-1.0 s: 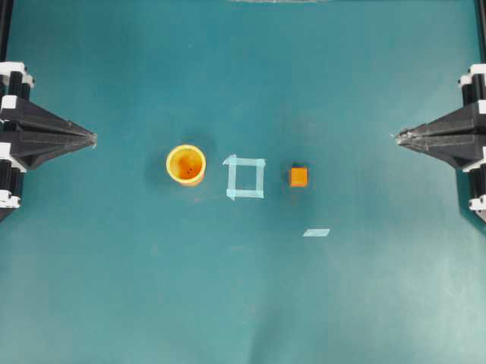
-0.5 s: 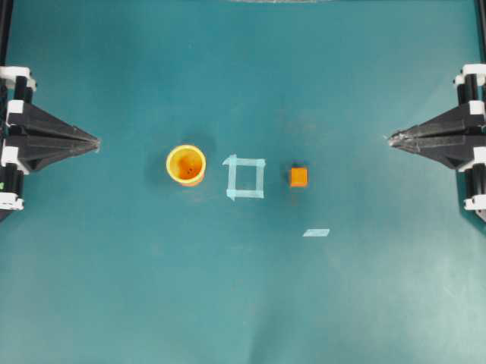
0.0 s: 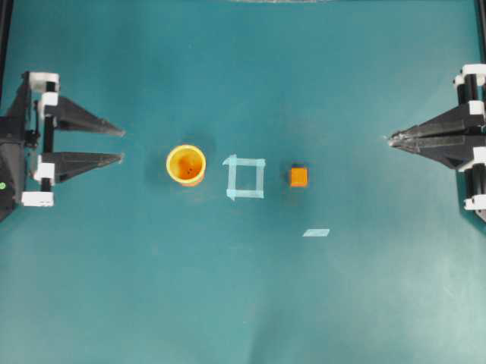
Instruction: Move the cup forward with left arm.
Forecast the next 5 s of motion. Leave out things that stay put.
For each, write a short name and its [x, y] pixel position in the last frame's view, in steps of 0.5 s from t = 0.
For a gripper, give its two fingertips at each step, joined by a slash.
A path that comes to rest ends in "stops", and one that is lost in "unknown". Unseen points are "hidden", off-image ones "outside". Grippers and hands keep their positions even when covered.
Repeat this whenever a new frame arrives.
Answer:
orange cup: [186, 165] [186, 165] [186, 165] [186, 165] [186, 165] [188, 165] [192, 169] [195, 180] [195, 206] [188, 264] [166, 317]
robot's left gripper: [124, 127]/[123, 161] [147, 123]/[147, 173] [161, 133]/[162, 183] [175, 143]/[175, 190] [186, 145]/[186, 191] [199, 146]/[199, 191] [200, 150]/[200, 188] [204, 160]/[202, 198] [208, 189]/[202, 227] [203, 244]/[189, 283] [185, 300]/[163, 337]
robot's right gripper: [402, 148]/[401, 129] [403, 148]/[402, 129] [404, 148]/[402, 128] [407, 146]/[406, 126] [410, 143]/[408, 122] [411, 144]/[410, 123] [412, 144]/[410, 124] [411, 145]/[410, 125] [411, 145]/[410, 125] [411, 145]/[410, 125] [418, 141]/[417, 121]

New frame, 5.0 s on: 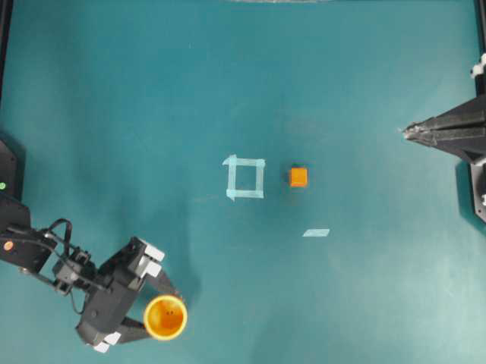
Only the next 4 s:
orange cup: [166, 317] [161, 335] stops
robot's left gripper: [185, 300]/[163, 337] [181, 320]/[157, 357] stops

